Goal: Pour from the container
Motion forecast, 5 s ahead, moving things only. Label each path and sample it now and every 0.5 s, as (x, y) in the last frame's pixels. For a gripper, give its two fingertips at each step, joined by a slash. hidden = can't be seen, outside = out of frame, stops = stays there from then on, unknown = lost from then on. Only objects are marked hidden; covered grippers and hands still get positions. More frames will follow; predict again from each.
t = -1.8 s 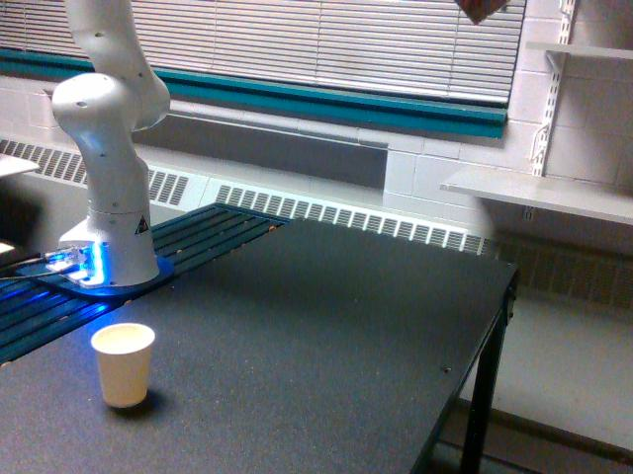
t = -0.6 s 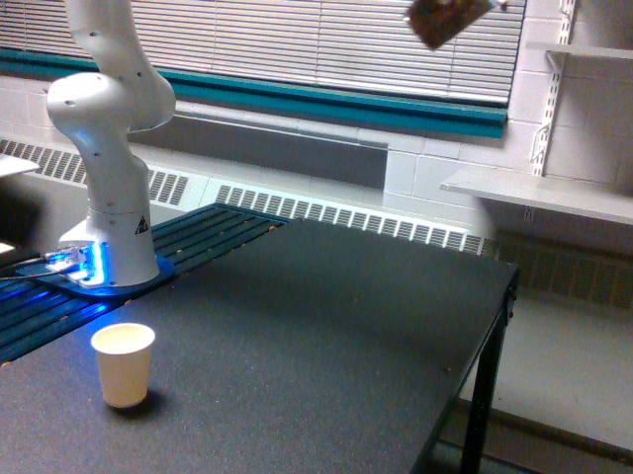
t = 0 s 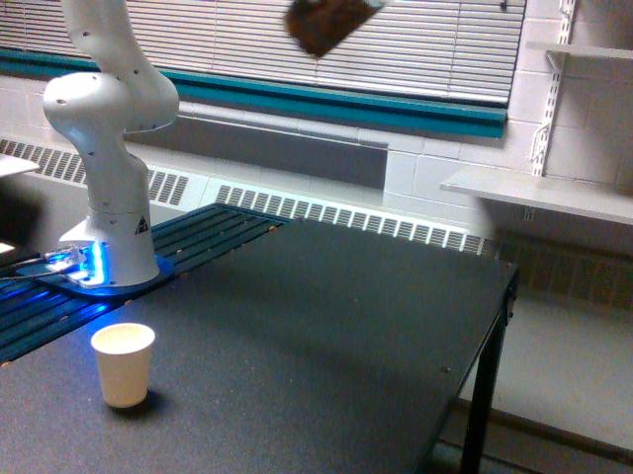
clear plastic jar: (337, 8) (228, 49) (167, 94) (112, 135) (79, 166) (70, 188) (64, 206) (65, 222) (66, 238) (68, 251) (70, 261)
brown almonds: (326, 24) (208, 67) (146, 118) (91, 161) (62, 189) (53, 209) (47, 223) (47, 235) (47, 247) (50, 258) (55, 269)
white robot gripper: outside (195, 43)/(248, 51) (129, 99)/(186, 106) (70, 146)/(132, 151) (38, 176)/(100, 179) (33, 197)/(90, 198) (30, 213)/(82, 214) (33, 228)/(79, 226) (36, 243)/(76, 238) (39, 254)/(75, 247) (42, 262)/(73, 253)

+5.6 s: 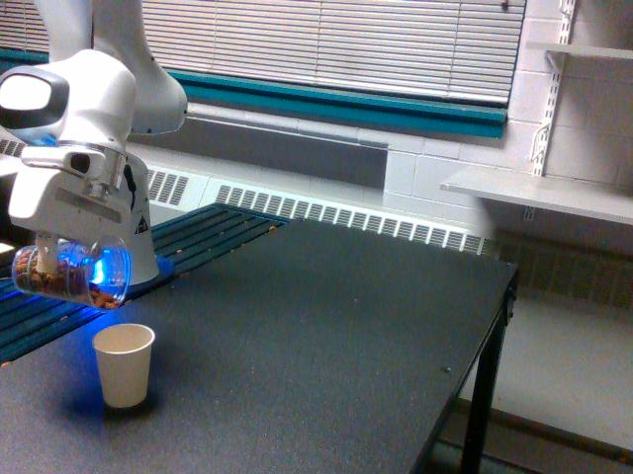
clear plastic jar: (72, 273) (68, 277) (62, 279) (68, 279) (69, 278) (67, 277) (64, 275) (62, 273) (64, 273) (62, 270) (60, 265)
brown almonds: (61, 282) (59, 288) (52, 288) (59, 289) (63, 290) (64, 291) (66, 292) (79, 308) (104, 340) (121, 362) (126, 372)
white robot gripper: (46, 273)/(72, 261) (42, 276)/(68, 264) (36, 277)/(62, 265) (44, 276)/(68, 264) (46, 276)/(69, 263) (44, 273)/(68, 260) (42, 270)/(66, 258) (40, 266)/(64, 255) (43, 267)/(66, 255) (42, 264)/(65, 252) (40, 258)/(64, 246)

